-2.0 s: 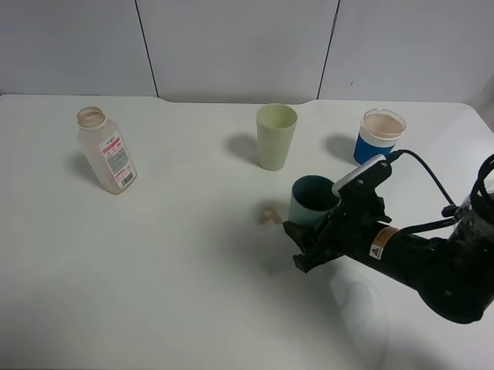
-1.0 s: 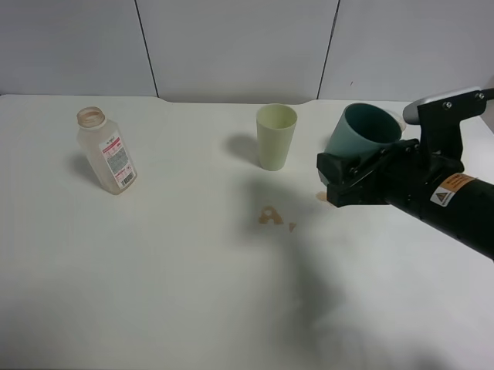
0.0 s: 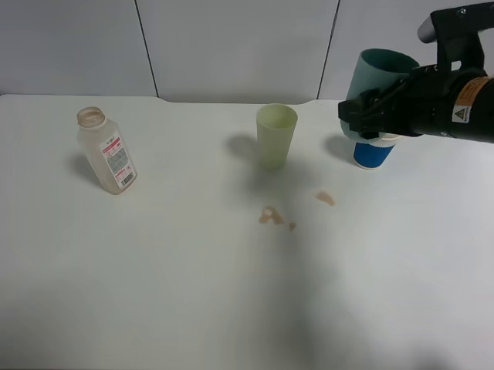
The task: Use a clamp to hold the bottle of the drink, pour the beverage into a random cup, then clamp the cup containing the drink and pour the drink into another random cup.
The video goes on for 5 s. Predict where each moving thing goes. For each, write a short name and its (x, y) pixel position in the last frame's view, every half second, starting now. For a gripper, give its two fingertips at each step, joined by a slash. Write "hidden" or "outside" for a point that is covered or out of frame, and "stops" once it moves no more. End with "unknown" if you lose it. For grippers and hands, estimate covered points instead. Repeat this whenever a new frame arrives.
teal cup: (377, 95) (372, 83) (345, 79) (313, 72) (317, 69) (314, 65) (315, 63) (317, 61) (320, 59) (322, 58) (324, 56)
black robot gripper: (340, 109)/(396, 92) (347, 87)/(392, 78) (325, 84)/(366, 71) (294, 81)/(332, 63) (298, 82)/(334, 58) (297, 84)/(329, 51) (299, 90)/(327, 46) (305, 90)/(328, 40) (312, 91)/(328, 34) (316, 91)/(328, 30) (320, 91)/(329, 28)

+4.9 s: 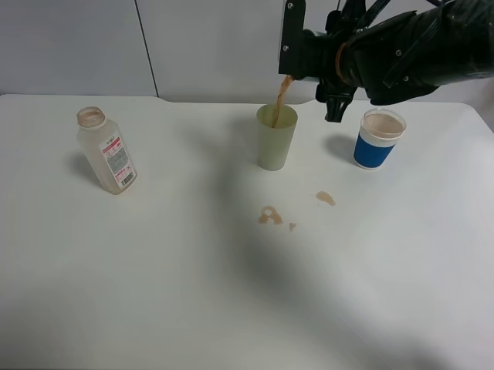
teal cup: (323, 56) (327, 55) (328, 56) (328, 57) (327, 56) (323, 55) (283, 71) (219, 62) (165, 66) (141, 129) (161, 168)
black robot gripper: (319, 91)/(328, 29) (326, 90)/(331, 25) (329, 91)/(329, 26) (331, 92)/(327, 26) (329, 91)/(329, 26) (308, 79)/(336, 36) (263, 83)/(302, 60) (191, 85)/(237, 59) (136, 93)/(187, 64) (117, 155)/(163, 125) (136, 190)/(183, 163)

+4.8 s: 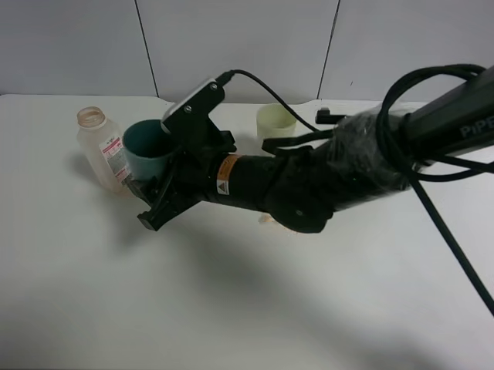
teal cup: (154, 160) (177, 183) (195, 204) (198, 216) stops
black robot gripper: (128, 183)/(175, 156) (153, 205)/(199, 178) (172, 225)/(216, 197) (177, 236)/(218, 208) (175, 237)/(219, 207) (171, 239)/(222, 203) (172, 228)/(227, 189) (243, 180)/(295, 150) (336, 125)/(382, 106) (410, 82)/(452, 71) outside

